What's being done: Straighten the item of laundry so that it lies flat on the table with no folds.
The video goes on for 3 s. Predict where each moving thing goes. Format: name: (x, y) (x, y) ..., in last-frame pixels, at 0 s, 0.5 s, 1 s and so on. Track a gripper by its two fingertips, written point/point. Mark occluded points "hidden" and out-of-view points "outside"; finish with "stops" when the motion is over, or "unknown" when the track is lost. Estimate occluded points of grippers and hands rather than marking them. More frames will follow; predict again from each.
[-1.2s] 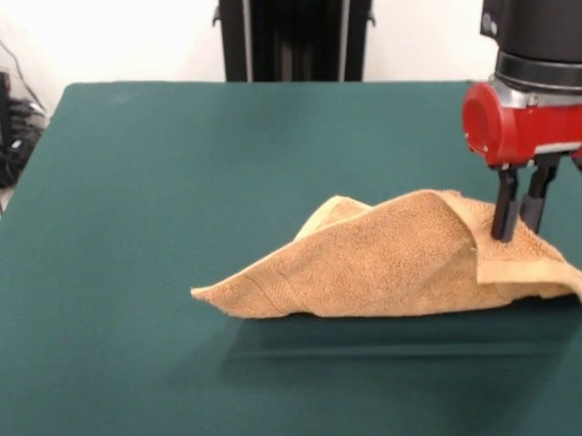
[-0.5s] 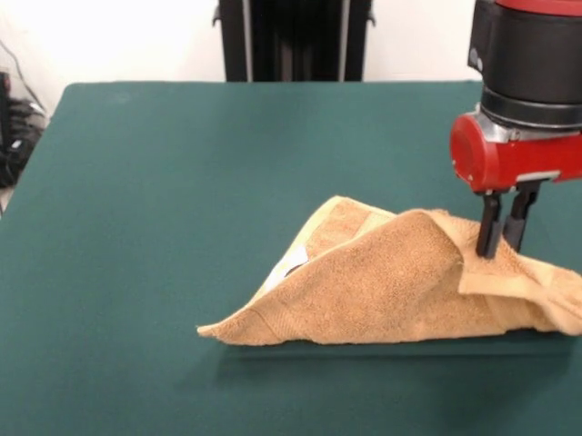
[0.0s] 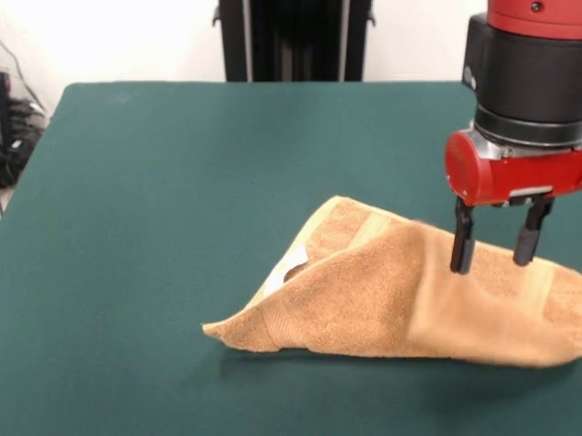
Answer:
orange towel: (400, 293) (402, 323) stops
gripper: (495, 320)/(486, 322) (514, 329)/(467, 335) (511, 332)/(464, 338) (512, 333)/(465, 339) (513, 334)/(466, 340) (509, 328)/(462, 334) (459, 306)/(415, 310)

